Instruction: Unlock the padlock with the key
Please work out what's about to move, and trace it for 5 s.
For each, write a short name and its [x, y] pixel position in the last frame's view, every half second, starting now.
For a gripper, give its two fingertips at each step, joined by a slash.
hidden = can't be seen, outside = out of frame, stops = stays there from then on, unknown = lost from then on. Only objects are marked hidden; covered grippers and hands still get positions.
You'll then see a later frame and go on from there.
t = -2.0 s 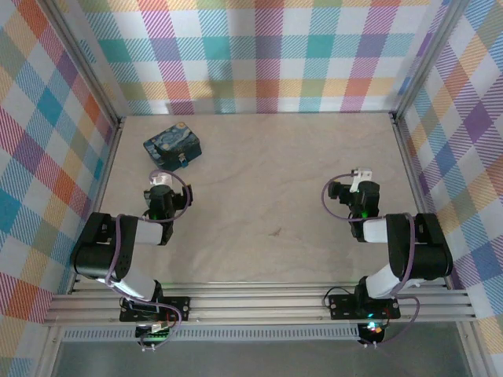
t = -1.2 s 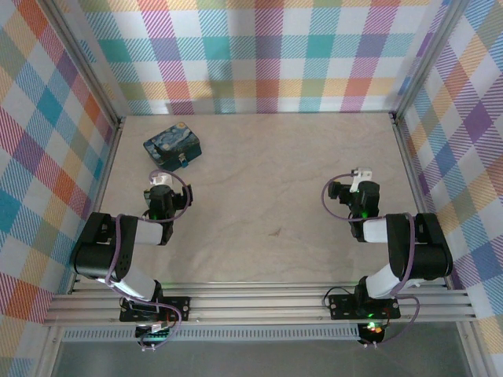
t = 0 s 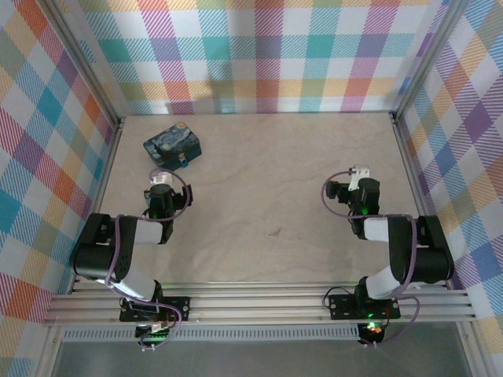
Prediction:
blue painted tin box: [172, 148] [172, 148] [172, 148] [185, 152] [217, 162] [249, 172] [269, 175] [268, 169] [270, 163] [272, 157] [272, 156]
small padlock: [184, 162] [184, 162] [184, 162] [196, 167] [225, 179] [254, 191] [271, 195] [268, 188] [268, 182] [270, 176] [270, 174]
robot's left gripper: [156, 189]/[183, 186] [135, 152]/[162, 141] [135, 166]/[156, 152] [156, 161]/[166, 153] [180, 171]/[189, 165] [227, 181]/[236, 178] [233, 183]/[246, 180] [243, 169]/[249, 167] [247, 150]/[253, 148] [245, 152]/[256, 149] [234, 185]/[248, 184]
robot's right gripper: [333, 180]/[359, 180] [336, 156]/[361, 162] [319, 166]/[341, 176] [314, 166]/[337, 175] [313, 164]/[334, 175] [294, 165]/[313, 173] [284, 168]/[299, 175] [286, 171]/[291, 174] [287, 153]/[293, 156] [287, 149]/[304, 155] [298, 198]/[316, 206]

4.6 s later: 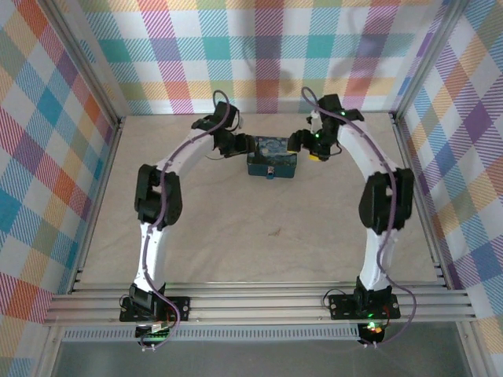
small silver keys on a ring: [275, 232] hidden hidden hidden hidden hidden [268, 210] [261, 200] [259, 199] [260, 200] [263, 205]
robot's left gripper: [240, 153]/[252, 150] [239, 198]/[253, 199] [269, 225]/[279, 229] [271, 228]/[280, 232] [271, 234]/[271, 234] [270, 223]/[270, 223] [262, 207]/[262, 207] [257, 200]/[257, 200] [256, 199]/[256, 199] [256, 198]/[256, 198] [233, 194]/[244, 195]
robot's right gripper: [289, 151]/[308, 157] [298, 207]/[315, 216] [296, 218]/[312, 228] [298, 221]/[314, 231] [298, 222]/[314, 232] [294, 212]/[305, 221] [280, 207]/[288, 209] [260, 213]/[266, 208] [251, 207]/[254, 202] [258, 206]/[258, 206] [262, 213]/[262, 213]

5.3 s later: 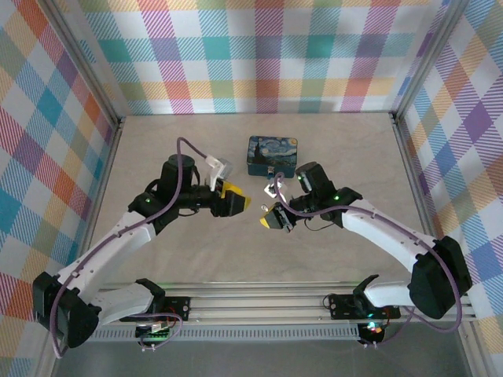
small silver keys on a ring: [264, 208] [263, 212] [263, 212] [263, 207] [258, 196] [252, 184] [250, 182] [250, 183] [247, 183] stops
robot's left gripper: [242, 192]/[250, 200] [257, 207]/[260, 214] [260, 211]/[262, 213] [251, 202]/[251, 202] [240, 186]/[240, 186] [247, 183]/[247, 183] [247, 180]/[247, 180] [247, 184]/[247, 184] [244, 184]/[244, 184] [243, 183]/[243, 183] [238, 187]/[238, 187]
robot's right gripper: [262, 221]/[262, 220] [259, 227]/[260, 227] [259, 226]/[259, 226] [268, 217]/[278, 208] [263, 198]/[273, 201] [252, 186]/[258, 191] [255, 179]/[259, 184] [254, 176]/[259, 181] [245, 176]/[245, 177] [246, 177]/[247, 180] [242, 181]/[242, 181]

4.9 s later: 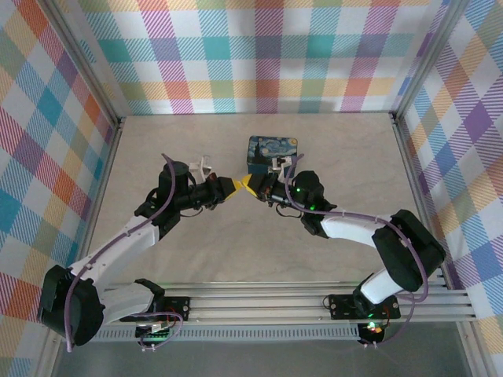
small silver keys on a ring: [243, 185] [247, 174] [257, 201] [253, 208] [254, 207] [255, 200] [257, 196] stops
robot's left gripper: [239, 186]/[239, 186] [227, 190]/[235, 187] [230, 184]/[235, 192] [243, 199]/[246, 208] [250, 203]/[251, 208] [250, 201]/[250, 201] [253, 199]/[253, 199] [255, 196]/[255, 196] [255, 194]/[255, 194] [249, 185]/[252, 187] [253, 186]/[255, 188]
robot's right gripper: [242, 180]/[242, 180] [248, 170]/[249, 170] [255, 197]/[255, 196] [250, 199]/[250, 199] [248, 199]/[249, 199] [251, 194]/[256, 189] [257, 183]/[263, 181] [255, 183]/[258, 181] stops

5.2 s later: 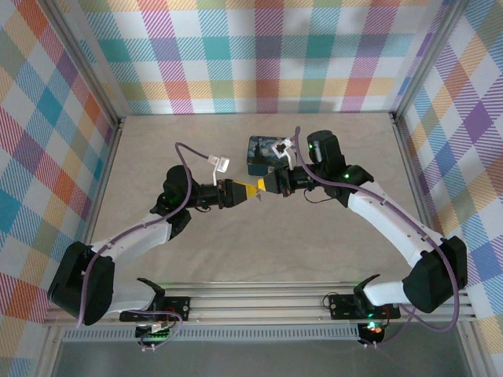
blue painted tin box: [272, 156] [272, 156] [272, 156] [272, 156] [272, 156] [272, 156] [272, 156] [272, 156] [272, 155] [273, 161] [268, 176]
small silver keys on a ring: [259, 194] [257, 193] [259, 193] [255, 194] [245, 202] [236, 210] [237, 213] [238, 215] [239, 215] [240, 216] [247, 220]
robot's left gripper: [255, 189]/[256, 191] [256, 191]/[257, 193] [256, 192]/[256, 192] [252, 192]/[252, 192] [239, 199]/[239, 199] [232, 211]/[232, 211] [232, 213]/[232, 213] [234, 214]/[234, 214] [236, 217]/[236, 217] [236, 215]/[236, 215] [245, 223]/[245, 223]
robot's right gripper: [258, 184]/[258, 184] [258, 182]/[258, 182] [257, 183]/[258, 183] [255, 181]/[261, 178] [264, 179]/[276, 178] [260, 176]/[274, 176] [262, 177]/[275, 177] [264, 174]/[275, 174] [269, 173]/[275, 173] [272, 177]/[276, 177] [273, 189]/[277, 189]

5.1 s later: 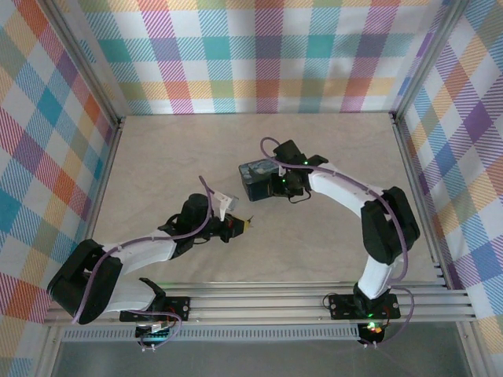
blue painted tin box: [266, 179] [282, 182] [278, 193] stops
small silver keys on a ring: [250, 221] [261, 219] [275, 219] stops
robot's left gripper: [247, 224]/[247, 224] [258, 220]/[258, 220] [273, 222]/[273, 222] [275, 218]/[275, 218] [275, 215]/[275, 215] [275, 214]/[275, 214] [274, 212]/[274, 212] [273, 215]/[273, 215] stops
robot's right gripper: [274, 191]/[278, 191] [289, 196]/[293, 197] [284, 204]/[288, 205] [283, 202]/[287, 204] stops

